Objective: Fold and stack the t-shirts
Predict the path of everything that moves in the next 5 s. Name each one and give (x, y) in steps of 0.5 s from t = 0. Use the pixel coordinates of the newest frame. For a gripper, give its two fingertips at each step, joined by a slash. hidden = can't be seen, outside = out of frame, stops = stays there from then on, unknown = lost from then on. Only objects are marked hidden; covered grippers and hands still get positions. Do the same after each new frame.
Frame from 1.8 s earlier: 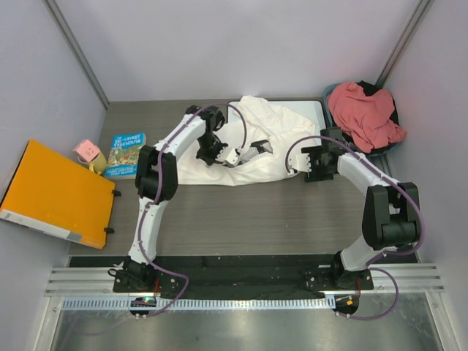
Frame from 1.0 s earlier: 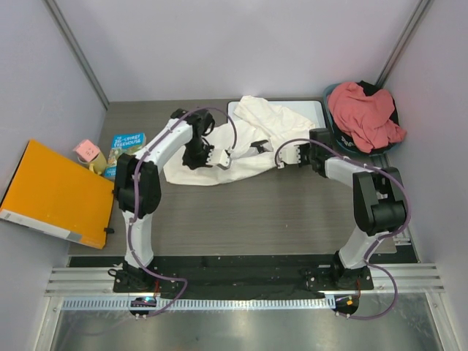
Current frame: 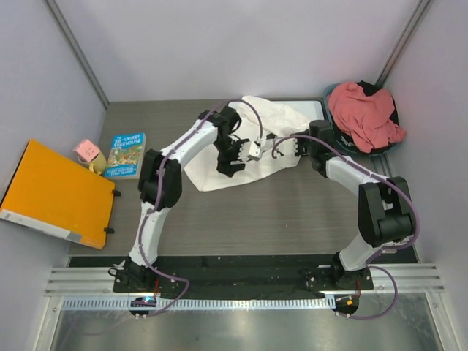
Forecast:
white t-shirt: (248, 146) (248, 146) (246, 145) (245, 124) (243, 120) (230, 152) (233, 124) (245, 113) (254, 184) stops
robot's left gripper: (236, 161)/(232, 176) (244, 161)/(240, 173) (232, 176)/(232, 176) (184, 79)/(184, 79) (162, 117)/(162, 118) (147, 121)/(147, 121) (147, 77)/(147, 77) (161, 152)/(161, 153) (162, 204)/(154, 220) (161, 198)/(149, 217) (163, 192)/(159, 204)
robot's right gripper: (307, 130)/(307, 130) (309, 131)/(309, 131) (310, 128)/(310, 128) (320, 81)/(320, 81) (324, 90)/(324, 90) (321, 90)/(321, 90) (306, 55)/(306, 55) (309, 142)/(309, 142) (327, 218)/(319, 202) (330, 205)/(322, 187) (326, 181)/(325, 177)

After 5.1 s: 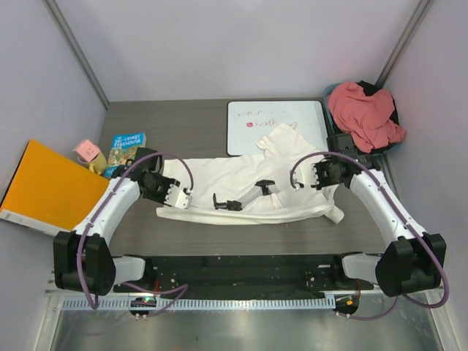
robot's left gripper: (164, 186)/(161, 195) (172, 199)/(172, 199) (170, 224)/(170, 224) (165, 220)/(165, 220) (174, 209)/(174, 209) (172, 226)/(171, 226) (166, 234)/(166, 235) (173, 214)/(173, 214) (176, 189)/(176, 189) (175, 176)/(175, 176) (171, 160)/(171, 163)
robot's right gripper: (326, 176)/(325, 172) (319, 193)/(319, 193) (319, 202)/(319, 202) (321, 205)/(321, 205) (315, 195)/(315, 195) (317, 206)/(317, 206) (320, 217)/(320, 217) (312, 190)/(312, 190) (305, 172)/(305, 172) (308, 155)/(308, 155) (310, 157)/(314, 147)

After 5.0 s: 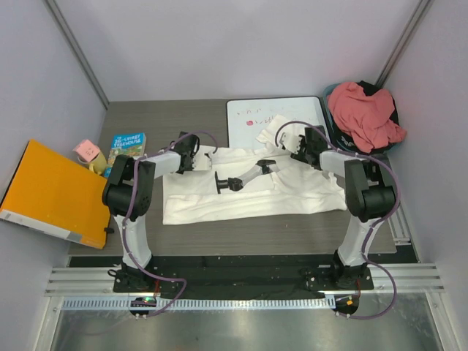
robot's left gripper: (171, 160)/(171, 163) (167, 147)/(170, 165) (178, 186)/(174, 211) (177, 191)/(174, 217) (172, 173)/(172, 198) (165, 136)/(170, 159) (173, 125)/(176, 147) (173, 133)/(175, 155) (174, 131)/(176, 152) (175, 147)/(175, 147) (174, 139)/(174, 139)
robot's right gripper: (310, 157)/(314, 147) (314, 167)/(318, 152) (323, 212)/(322, 195) (320, 209)/(321, 194) (314, 157)/(323, 147) (306, 120)/(317, 113) (284, 122)/(295, 119) (273, 122)/(283, 118) (276, 121)/(284, 118) (282, 120)/(282, 120) (286, 119)/(286, 119)

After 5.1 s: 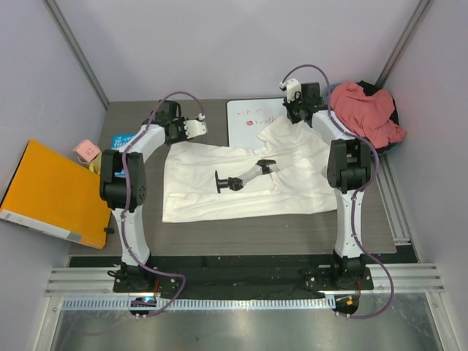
white t-shirt: (253, 175) (253, 175) (253, 175) (252, 175) (250, 178) (249, 188) stops
robot's left gripper: (174, 132)/(176, 139) (178, 133)/(181, 146) (183, 149)/(183, 153) (177, 151)/(177, 151) (169, 139)/(169, 139) (168, 171)/(168, 171) (168, 175)/(165, 193) (169, 167)/(167, 190) (174, 174)/(174, 175) (180, 164)/(179, 176) (183, 171)/(181, 180)
robot's right gripper: (287, 116)/(287, 116) (289, 121)/(289, 121) (292, 115)/(292, 115) (297, 117)/(297, 117) (303, 123)/(303, 123) (308, 174)/(308, 174) (315, 215)/(314, 199) (312, 195)/(315, 182) (310, 162)/(311, 162) (313, 169)/(317, 157) (312, 165)/(314, 158)

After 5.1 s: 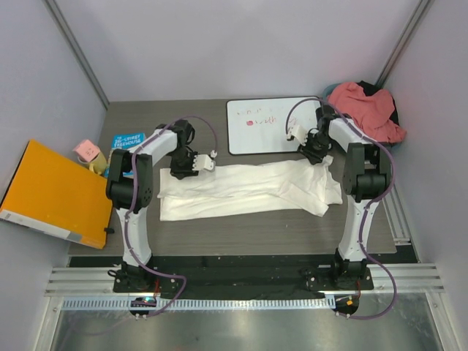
white t-shirt: (251, 189) (248, 183) (244, 178) (241, 171) (238, 172) stops
robot's left gripper: (183, 172)/(182, 179) (182, 177)/(182, 177) (185, 191)/(185, 191) (204, 212)/(204, 212) (211, 205)/(200, 218) (202, 194)/(194, 211) (199, 191)/(193, 207) (197, 189)/(192, 205) stops
robot's right gripper: (312, 163)/(313, 158) (311, 156)/(311, 156) (291, 125)/(291, 125) (251, 109)/(251, 109) (241, 113)/(251, 95) (254, 99)/(254, 99) (245, 120)/(245, 120) (246, 132)/(246, 132) (253, 135)/(253, 135) (261, 145)/(261, 145) (255, 134)/(260, 127)

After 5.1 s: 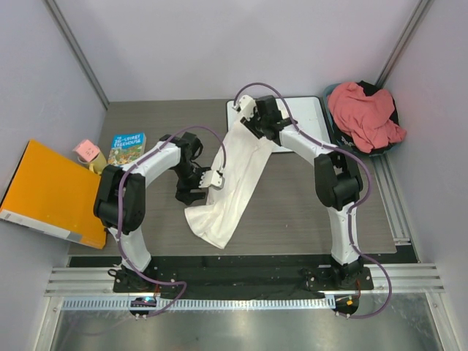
robot's left gripper: (195, 189)/(190, 205) (194, 189)/(190, 205) (193, 189)/(189, 204) (192, 188)/(188, 204) (192, 188)/(188, 204) (192, 188)/(188, 204) (192, 188)/(188, 203) (192, 188)/(188, 203) (193, 185)/(189, 201) (193, 177)/(190, 194) (186, 179)/(184, 196)
robot's right gripper: (253, 130)/(259, 123) (247, 131)/(254, 125) (251, 133)/(255, 129) (254, 133)/(254, 133) (254, 136)/(255, 135) (255, 138)/(255, 138) (263, 144)/(263, 144) (272, 160)/(277, 155) (269, 135)/(269, 135) (261, 123)/(261, 123) (246, 115)/(246, 115)

